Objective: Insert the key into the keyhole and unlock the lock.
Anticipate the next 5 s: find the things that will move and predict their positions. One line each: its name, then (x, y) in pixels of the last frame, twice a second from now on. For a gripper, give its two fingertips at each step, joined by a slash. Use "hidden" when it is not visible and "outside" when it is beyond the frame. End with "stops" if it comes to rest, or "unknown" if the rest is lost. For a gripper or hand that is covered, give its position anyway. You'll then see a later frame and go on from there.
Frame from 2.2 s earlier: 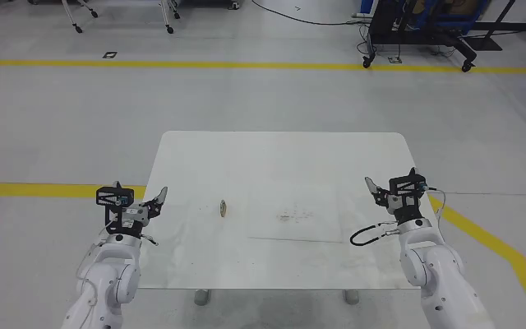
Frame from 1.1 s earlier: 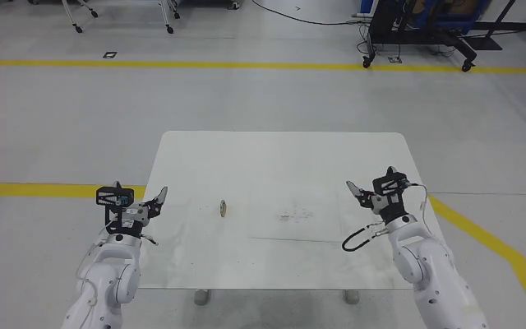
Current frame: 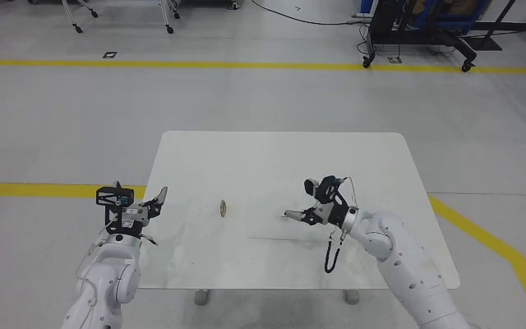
small silver key: (284, 217) (284, 217) (285, 215) (284, 210) (280, 194) (279, 193) (284, 191) (282, 189) (277, 189) stops
robot's left gripper: (121, 182)/(173, 189) (121, 182)/(173, 189) (121, 183)/(173, 189) (121, 182)/(173, 189) (121, 182)/(173, 189) (177, 184)/(214, 193) (214, 190)/(241, 206) (247, 187)/(239, 193) (264, 188)/(261, 196) (270, 191)/(270, 195) (273, 193)/(273, 193)
robot's right gripper: (285, 216)/(306, 183) (279, 231)/(288, 200) (283, 213)/(283, 213) (281, 206)/(281, 206) (279, 192)/(279, 192) (276, 190)/(276, 190) (287, 185)/(287, 185) (286, 181)/(286, 181) (279, 182)/(279, 182) stops

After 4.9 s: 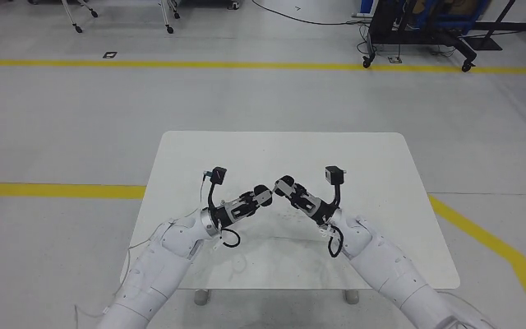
small silver key: (274, 191) (271, 188) (269, 190) (267, 192) (269, 192) (266, 188) (264, 188) (268, 200) (271, 212) (273, 215) (278, 213)
robot's left gripper: (273, 193)/(273, 193) (269, 188)/(269, 188) (265, 185)/(265, 189) (263, 186)/(262, 195) (269, 189)/(269, 193) (268, 188)/(268, 188) (260, 181)/(260, 181) (268, 202)/(268, 202) (270, 210)/(270, 211) (273, 214)/(273, 214) (274, 213)/(274, 213)
robot's right gripper: (276, 181)/(276, 181) (274, 184)/(274, 183) (273, 187)/(273, 187) (271, 189)/(271, 189) (272, 190)/(272, 190) (272, 193)/(272, 187) (278, 200)/(276, 187) (280, 221)/(290, 191) (282, 228)/(286, 206) (277, 220)/(278, 212) (275, 218)/(275, 217)

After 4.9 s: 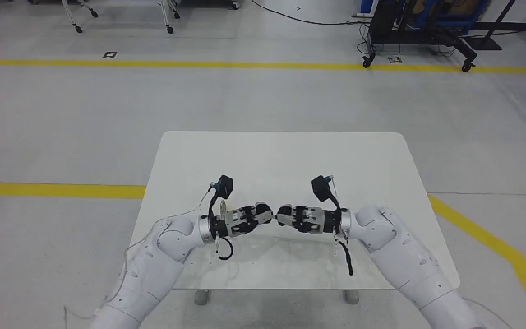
small silver key: (275, 216) (294, 201) (313, 186) stops
robot's left gripper: (274, 214)/(274, 215) (258, 190)/(265, 208) (252, 183)/(263, 208) (215, 180)/(241, 214) (199, 185)/(231, 216) (217, 197)/(233, 212) (226, 205)/(227, 206) (226, 204)/(227, 205) (223, 201)/(230, 208) (228, 202)/(231, 205) (231, 202)/(231, 203)
robot's right gripper: (275, 217)/(275, 217) (298, 199)/(298, 199) (315, 188)/(315, 188) stops

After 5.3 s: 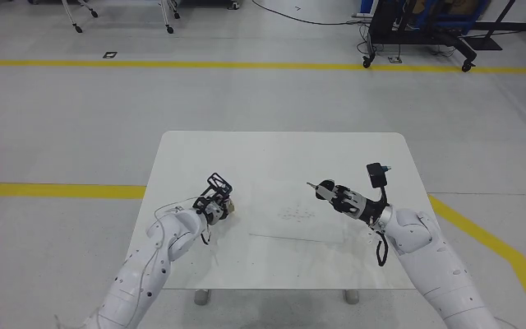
small silver key: (313, 186) (312, 185) (296, 178) (291, 174) (287, 171) (286, 172) (290, 172) (285, 180) (284, 186) (283, 188) (282, 184)
brass padlock: (228, 205) (238, 205) (255, 190) (263, 185) (268, 182) (271, 174) (274, 174) (275, 182) (272, 178) (270, 174) (270, 174)
robot's left gripper: (231, 201)/(231, 201) (241, 199)/(241, 199) (261, 180)/(261, 180) (263, 181)/(263, 181) (275, 175)/(275, 175) (278, 167)/(277, 167) (281, 168)/(281, 168) (280, 178)/(280, 178) (279, 177)/(280, 177) (274, 167)/(274, 167) (273, 167)/(273, 166)
robot's right gripper: (315, 188)/(315, 188) (315, 188)/(315, 188) (295, 181)/(295, 181) (293, 175)/(293, 175) (290, 173)/(290, 172) (287, 173)/(288, 173) (293, 173)/(293, 173) (284, 178)/(285, 177) (287, 191)/(287, 191) (286, 188)/(286, 187) (282, 184)/(282, 184)

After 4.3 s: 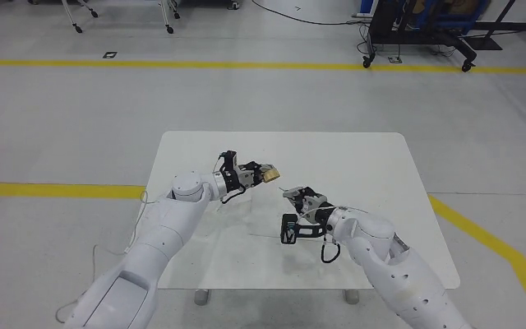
small silver key: (284, 190) (282, 186) (280, 183) (278, 184) (279, 183) (281, 181) stops
robot's right gripper: (286, 192)/(286, 192) (283, 185)/(283, 185) (282, 185)/(282, 184) (278, 186)/(278, 185) (280, 185)/(279, 184) (281, 181)/(281, 181) (283, 187)/(278, 176) (284, 196)/(287, 172) (282, 209)/(304, 169) (268, 208)/(289, 179) (274, 193)/(282, 178)

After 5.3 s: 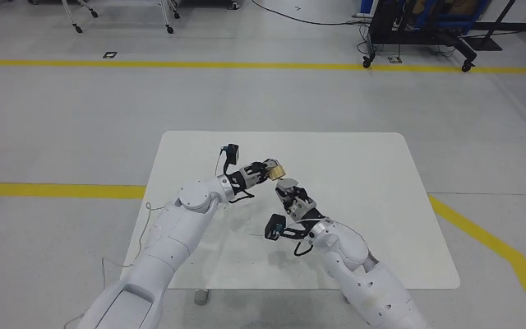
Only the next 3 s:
small silver key: (280, 178) (281, 179) (283, 179) (286, 186) (288, 202) (289, 217) (287, 224)
brass padlock: (275, 169) (276, 170) (277, 171) (279, 177) (281, 192) (284, 207) (287, 214)
robot's left gripper: (279, 162)/(279, 162) (279, 163)/(279, 162) (279, 159)/(279, 159) (279, 160)/(279, 159) (281, 167)/(281, 167) (286, 207)/(288, 206) (282, 203)/(303, 189)
robot's right gripper: (276, 189)/(282, 178) (280, 181)/(280, 181) (282, 181)/(282, 181) (283, 184)/(285, 182) (300, 199)/(331, 169) (338, 197)/(373, 165) (337, 197)/(373, 165)

